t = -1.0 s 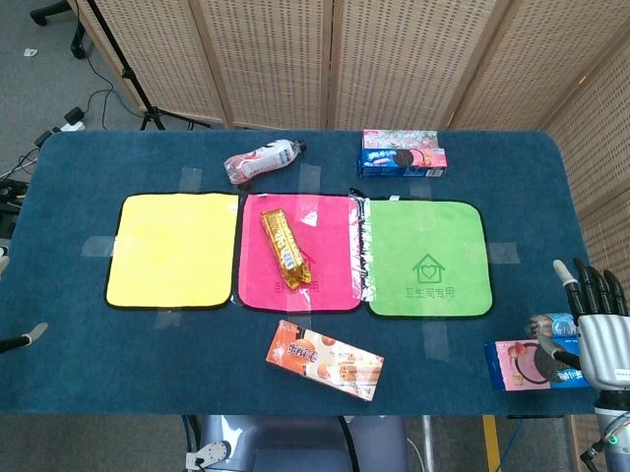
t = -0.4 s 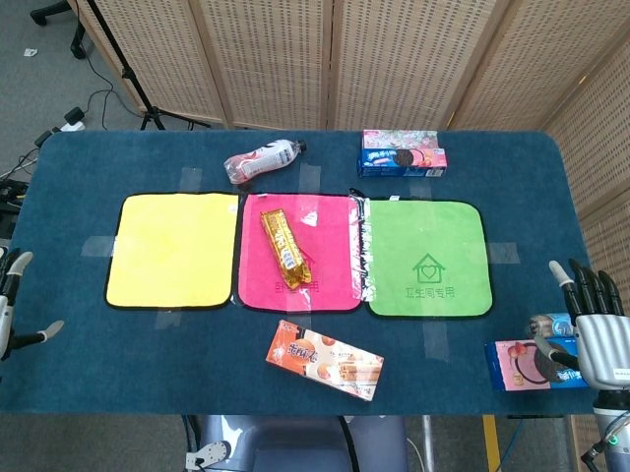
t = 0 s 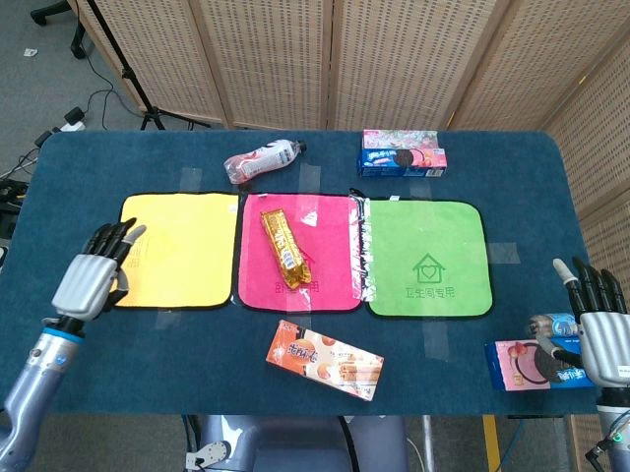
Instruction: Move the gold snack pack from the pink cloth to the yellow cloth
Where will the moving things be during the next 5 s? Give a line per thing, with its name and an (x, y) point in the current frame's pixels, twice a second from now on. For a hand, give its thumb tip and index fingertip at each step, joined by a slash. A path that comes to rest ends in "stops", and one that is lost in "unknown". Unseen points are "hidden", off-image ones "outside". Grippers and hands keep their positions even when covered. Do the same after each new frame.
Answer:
gold snack pack: (285, 249) (285, 249) (285, 249) (285, 249) (274, 247) (246, 245) (228, 243) (203, 241) (180, 237) (165, 233) (174, 234)
left robot hand: (122, 274)/(145, 227) (264, 258)/(294, 225) (293, 269)/(328, 248) (294, 268)/(329, 259) (273, 265)/(304, 257) (243, 261)/(274, 257) (226, 259)/(257, 254) (201, 256)/(231, 250) (177, 252)/(207, 244) (162, 248)/(191, 240) (183, 254)/(216, 229)
right robot hand: (538, 335)/(556, 260) (546, 330)/(570, 256) (553, 329)/(576, 255) (556, 327)/(579, 254) (555, 327)/(579, 254) (551, 329)/(574, 256) (551, 329)/(574, 256) (545, 330)/(568, 257) (541, 332)/(560, 259) stops

